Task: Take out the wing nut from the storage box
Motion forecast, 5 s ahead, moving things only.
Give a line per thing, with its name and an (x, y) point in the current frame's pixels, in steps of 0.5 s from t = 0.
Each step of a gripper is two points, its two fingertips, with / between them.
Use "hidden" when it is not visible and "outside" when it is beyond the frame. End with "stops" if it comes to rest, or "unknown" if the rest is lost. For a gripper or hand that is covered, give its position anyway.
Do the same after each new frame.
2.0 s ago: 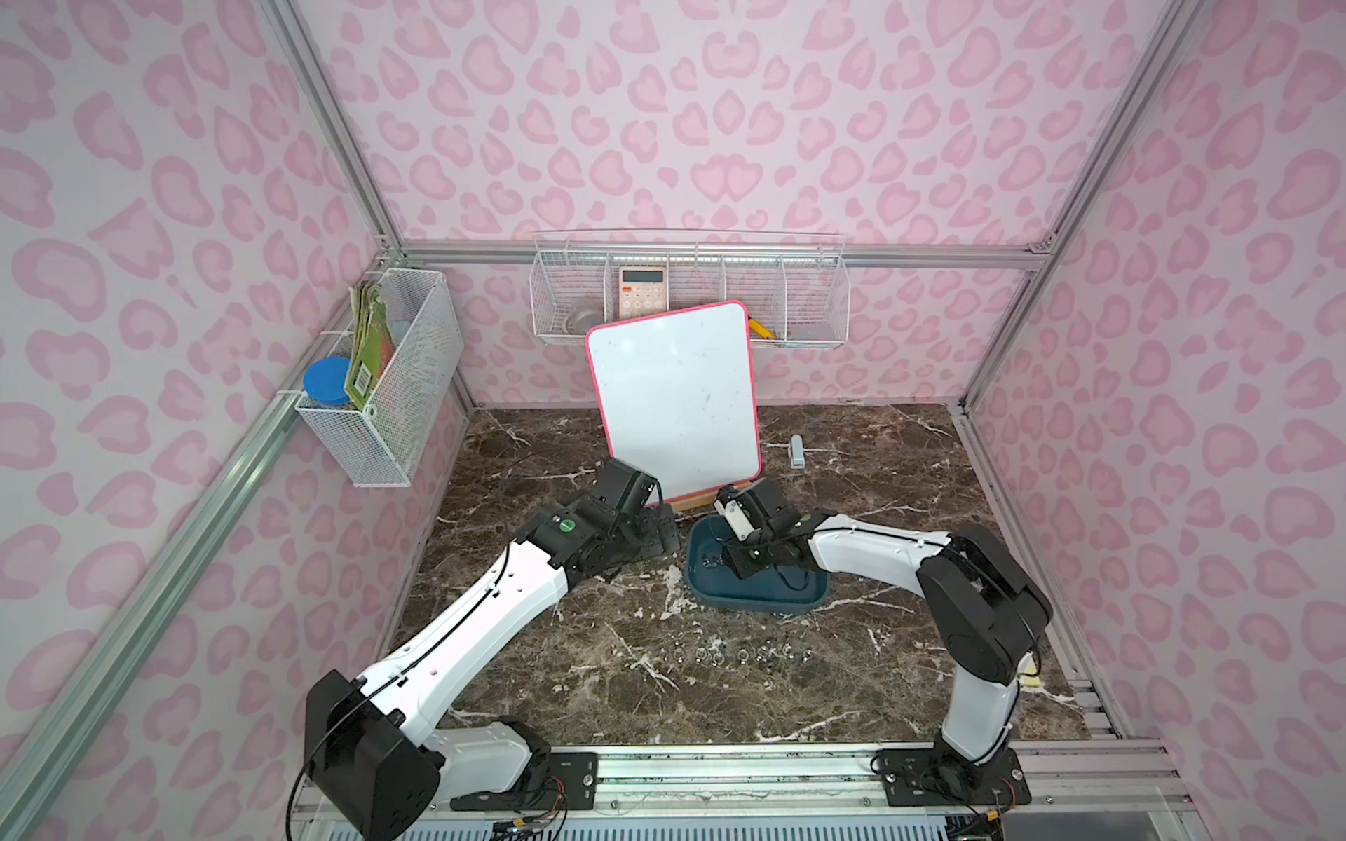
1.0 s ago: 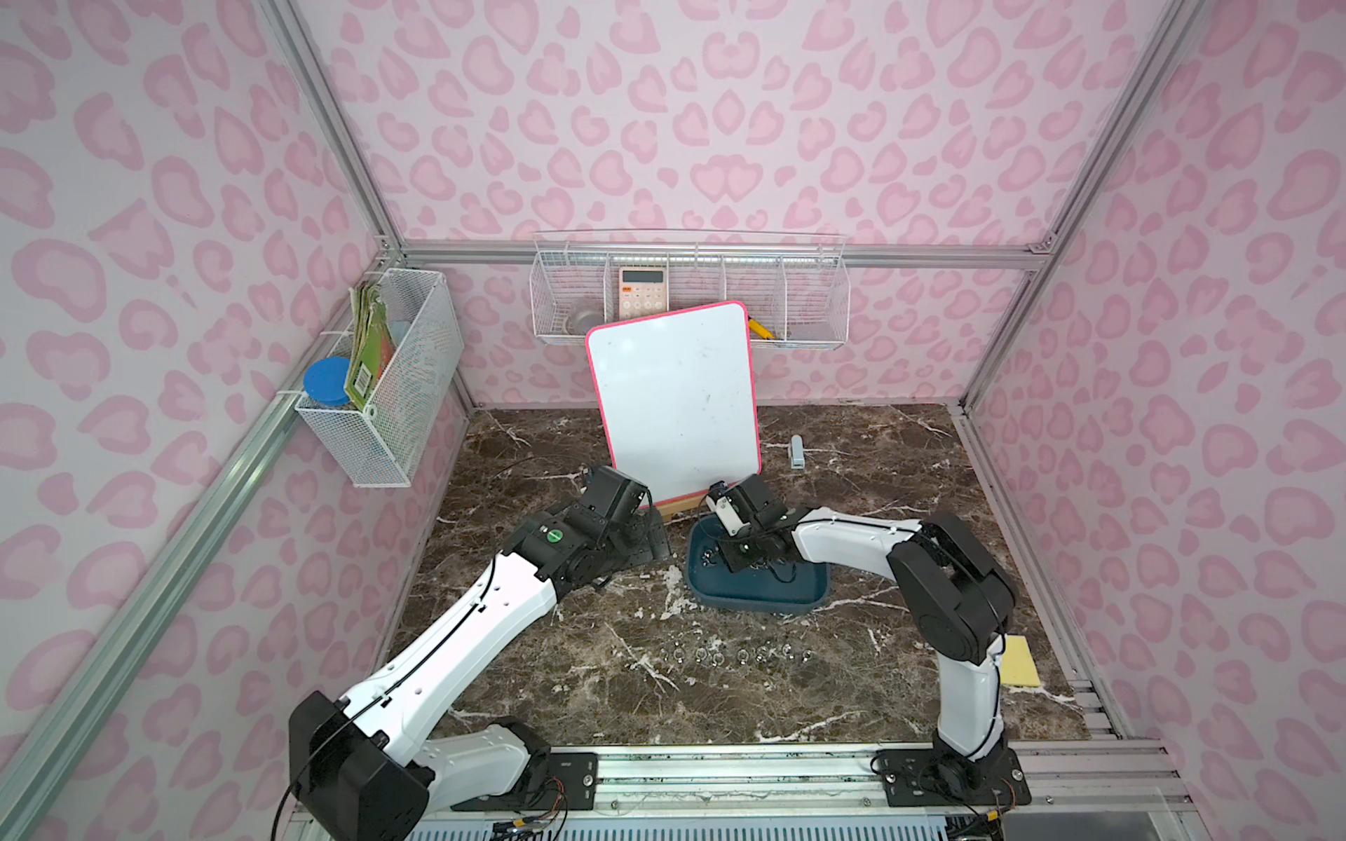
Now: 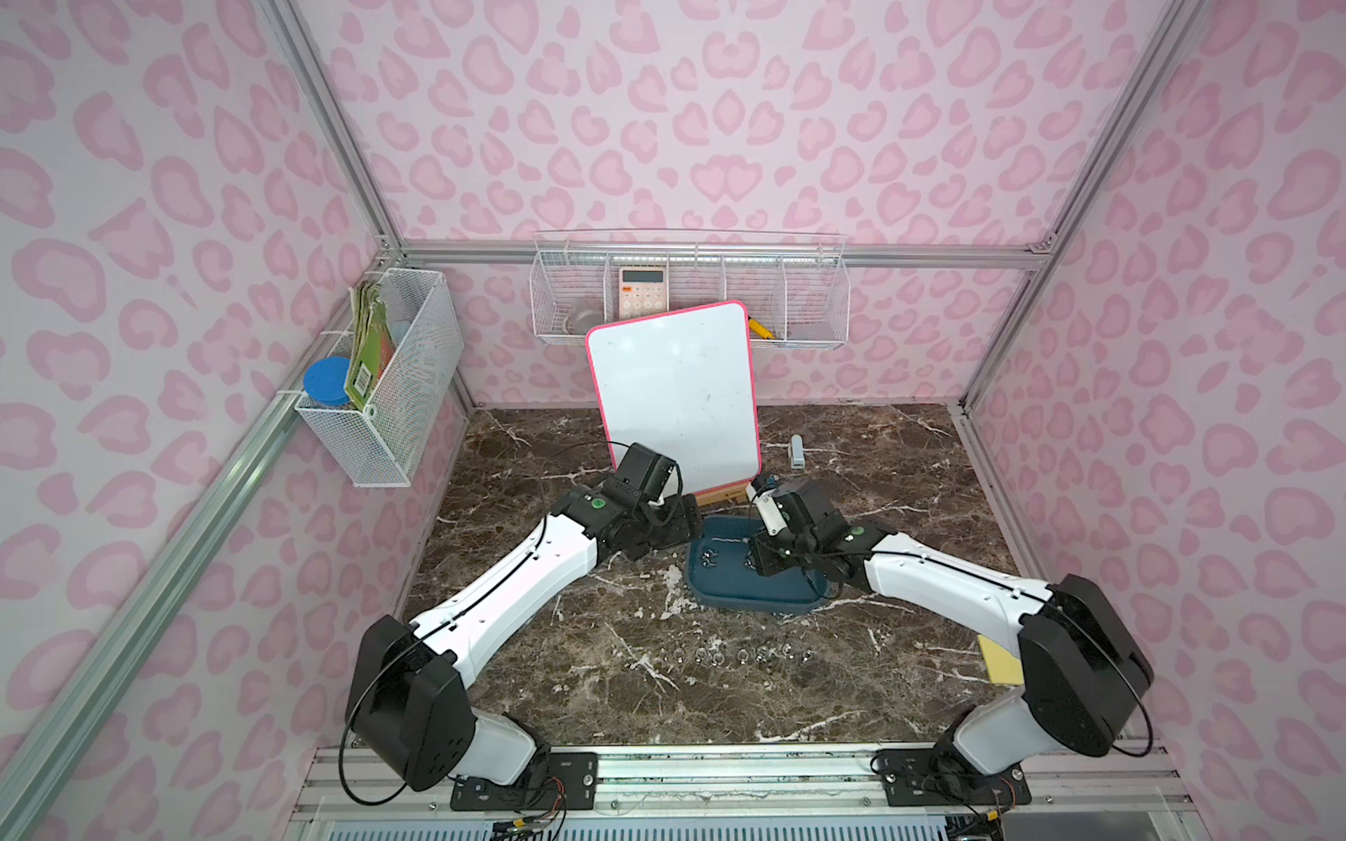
metal wing nut: (751, 557) (776, 542) (776, 537) (768, 532) (766, 532) (762, 532) (716, 563) (665, 601) (653, 640) (656, 650) (656, 652)
robot's left gripper: (664, 538)/(704, 524) (726, 524)/(750, 515) (750, 531)/(768, 524) (756, 532)/(769, 527) (764, 529)/(768, 527) (764, 529)/(766, 529) (729, 536)/(731, 535) (657, 600)/(660, 599) (643, 639)/(646, 639) (648, 646)/(651, 646) (642, 634)/(664, 630)
robot's right gripper: (750, 544)/(752, 544) (782, 542)/(784, 541) (781, 537)/(783, 537) (771, 535)/(772, 535) (768, 536)/(770, 536) (763, 537)/(779, 534) (770, 544)/(811, 539) (746, 554)/(786, 545) (736, 551)/(775, 541) (737, 550)/(777, 540) (748, 544)/(784, 538)

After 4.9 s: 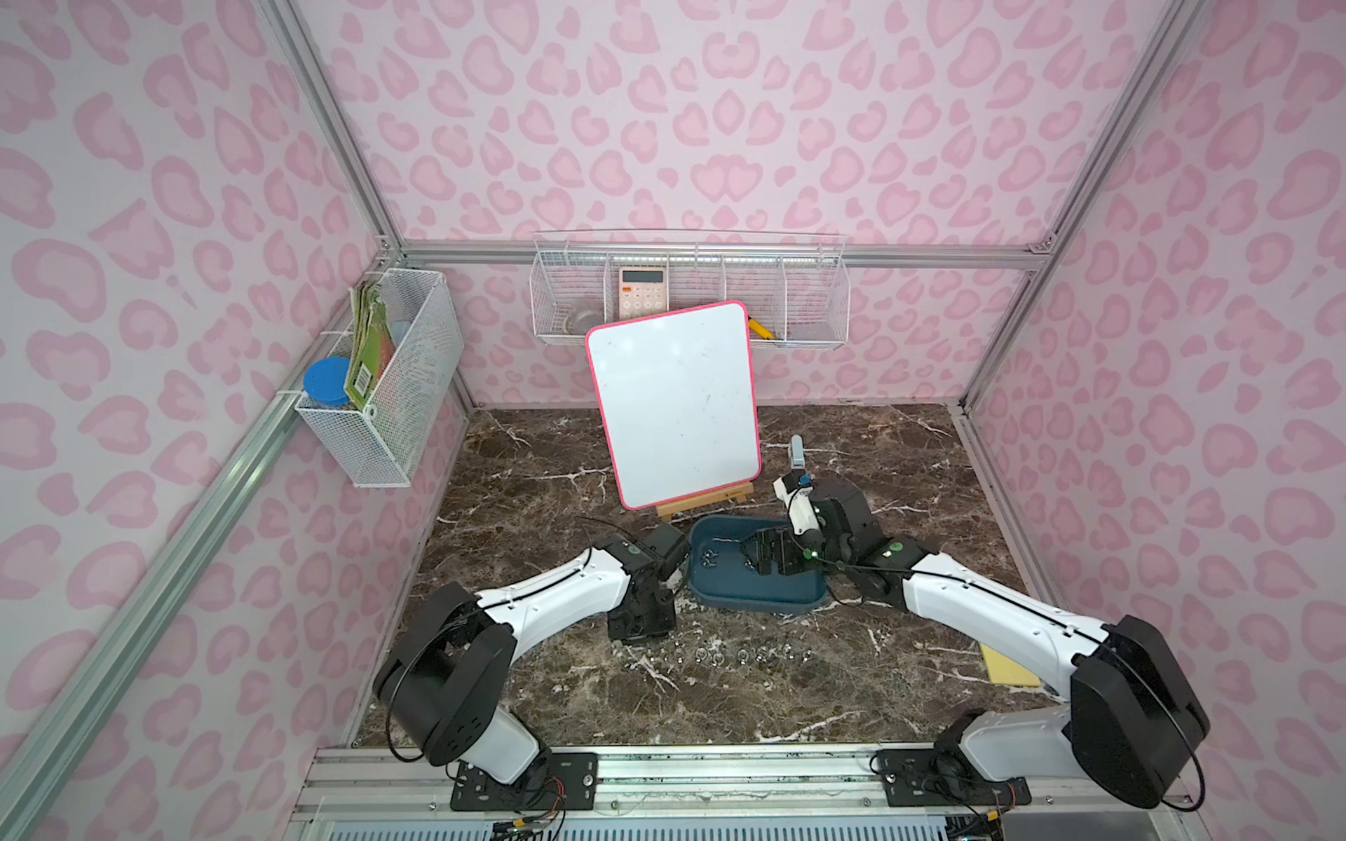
robot's left gripper: (643, 640)/(659, 638) (644, 597)/(694, 585) (642, 581)/(696, 566) (639, 578)/(693, 563) (637, 578)/(691, 563) (637, 581)/(692, 566) (636, 582)/(691, 567) (636, 582)/(690, 567) (636, 582)/(690, 567) (668, 555)/(713, 540) (717, 529)/(741, 517)
robot's right gripper: (741, 546)/(783, 537) (771, 550)/(786, 547) (777, 552)/(789, 549) (773, 550)/(784, 547) (772, 548)/(778, 546) (768, 548)/(772, 547) (768, 545)/(781, 542) (764, 546)/(776, 543) (765, 542)/(766, 541) (764, 533)/(766, 532) (776, 537)/(778, 536)

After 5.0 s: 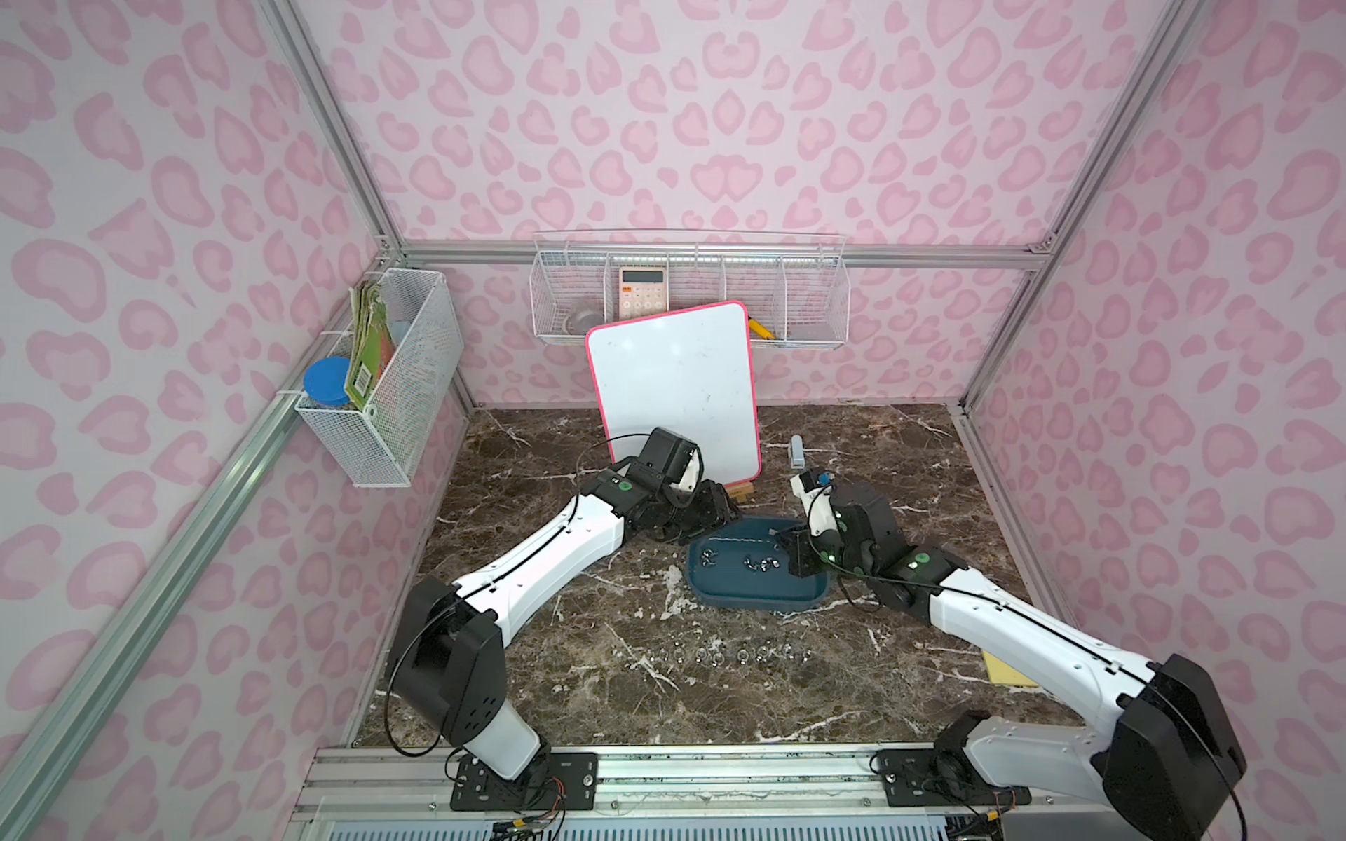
metal wing nut: (772, 534) (768, 533) (763, 531) (759, 530) (726, 550) (669, 596) (642, 637) (642, 646) stops
robot's left gripper: (717, 529)/(741, 517) (745, 531)/(760, 523) (754, 532)/(763, 527) (760, 528)/(763, 527) (739, 534)/(741, 533) (665, 598)/(668, 597) (630, 641)/(632, 641) (635, 646)/(638, 646) (631, 629)/(653, 624) (637, 581)/(691, 565) (638, 574)/(691, 558)
robot's right gripper: (776, 537)/(778, 536) (769, 537)/(771, 536) (763, 535)/(765, 534) (763, 534)/(764, 534) (756, 537)/(790, 531) (745, 543)/(786, 536) (729, 541)/(769, 530) (730, 542)/(770, 531) (734, 542)/(776, 533) (767, 556)/(785, 552) (771, 565)/(786, 560)

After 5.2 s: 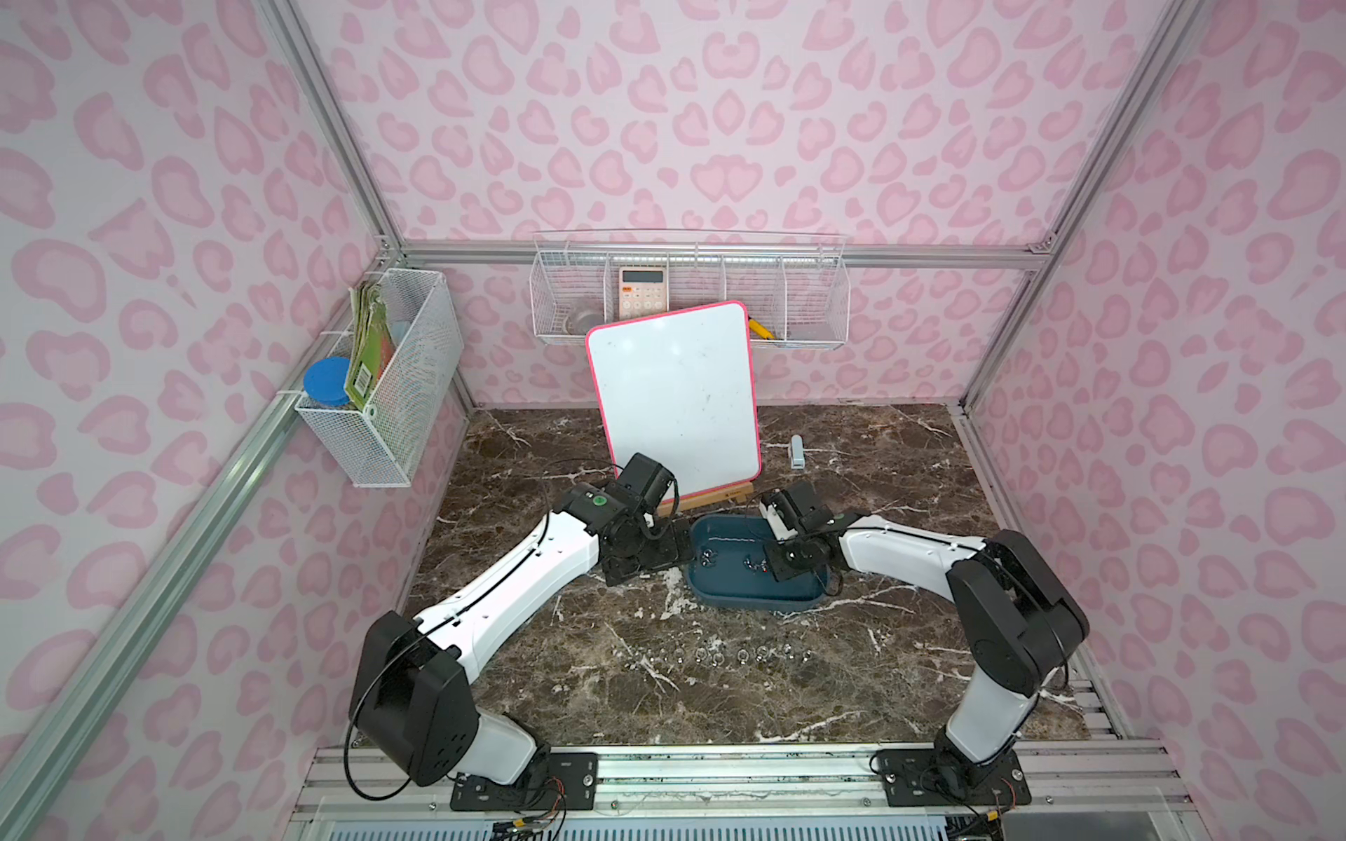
metal wing nut: (768, 566) (766, 566) (765, 562) (764, 546) (754, 537) (747, 534) (743, 534) (734, 542) (683, 577) (636, 624) (627, 644)
robot's left gripper: (637, 572)/(691, 555) (637, 573)/(690, 555) (638, 570)/(691, 554) (677, 549)/(712, 534) (720, 536)/(739, 526) (737, 534)/(746, 528) (746, 531)/(750, 529) (742, 533)/(744, 532) (681, 567)/(683, 565) (623, 631)/(626, 630) (620, 648)/(623, 647)
robot's right gripper: (769, 563)/(783, 558) (764, 558)/(775, 554) (765, 551)/(768, 550) (763, 543)/(766, 542) (753, 538)/(756, 537) (750, 538)/(753, 538) (747, 539)/(749, 539) (745, 541)/(759, 540) (749, 542)/(780, 541) (736, 538)/(771, 535) (732, 541)/(769, 536)

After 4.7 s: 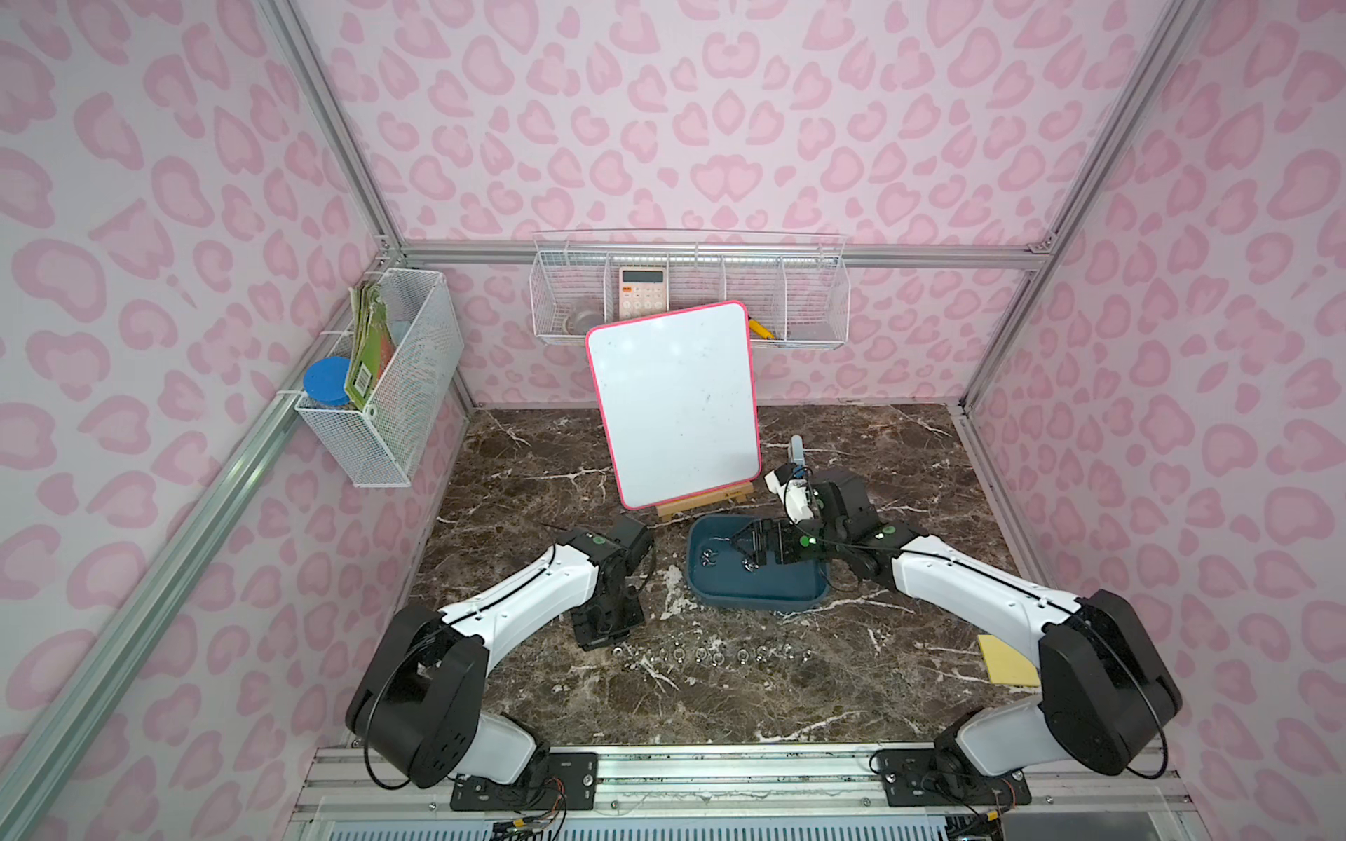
metal wing nut: (753, 563) (753, 563) (753, 563) (753, 563) (753, 563) (753, 563) (755, 563) (763, 560) (765, 547) (747, 541) (732, 536)
robot's left gripper: (615, 644)/(618, 643) (623, 649)/(626, 648) (619, 631)/(645, 622) (622, 579)/(675, 558) (621, 572)/(674, 552) (619, 573)/(672, 552) (619, 573)/(672, 552) (633, 562)/(681, 541) (672, 538)/(707, 521) (707, 530)/(733, 520) (717, 530)/(734, 524)
robot's right gripper: (732, 541)/(768, 536) (732, 542)/(769, 536) (734, 540)/(773, 535) (747, 553)/(776, 554) (752, 558)/(767, 561) (749, 559)/(762, 561) (758, 562)/(760, 563) (766, 554)/(768, 554) (767, 539)/(769, 539) (751, 536)/(753, 536) (735, 537)/(736, 536)

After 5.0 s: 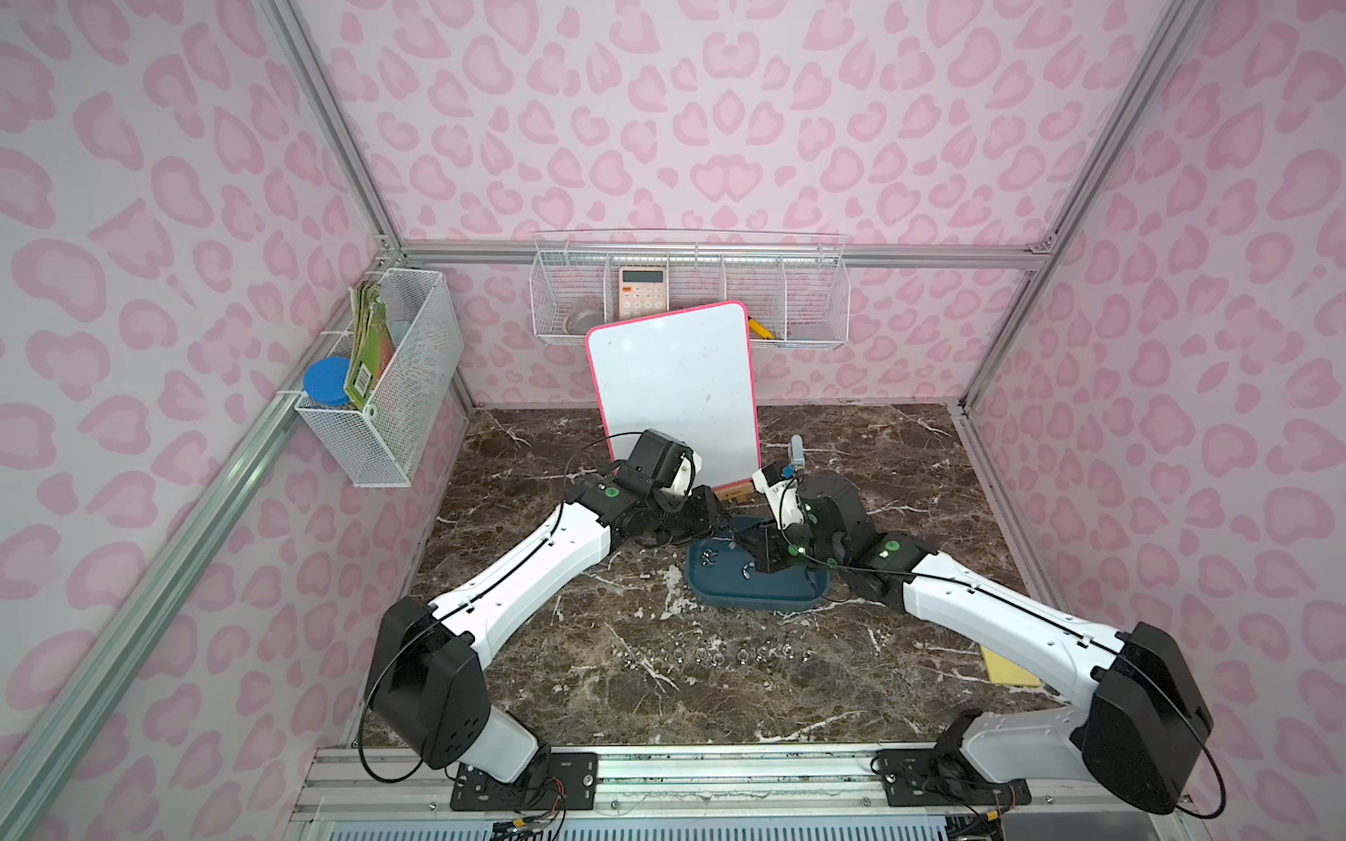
metal wing nut: (732, 536) (730, 536) (721, 536) (660, 570) (610, 633) (610, 649) stops
robot's left gripper: (717, 530)/(734, 524) (728, 531)/(734, 529) (730, 529)/(732, 528) (659, 563)/(662, 562) (595, 634)/(597, 633) (605, 645)/(607, 644) (601, 644)/(619, 635) (614, 587)/(661, 567) (633, 565)/(684, 545) stops
robot's right gripper: (735, 537)/(736, 536) (732, 540)/(734, 539) (730, 539)/(738, 536) (721, 545)/(756, 537) (701, 551)/(738, 539) (700, 553)/(738, 540) (704, 551)/(742, 539) (729, 545)/(773, 537) (800, 546)/(845, 550) (814, 555)/(826, 556) (821, 547)/(824, 547)

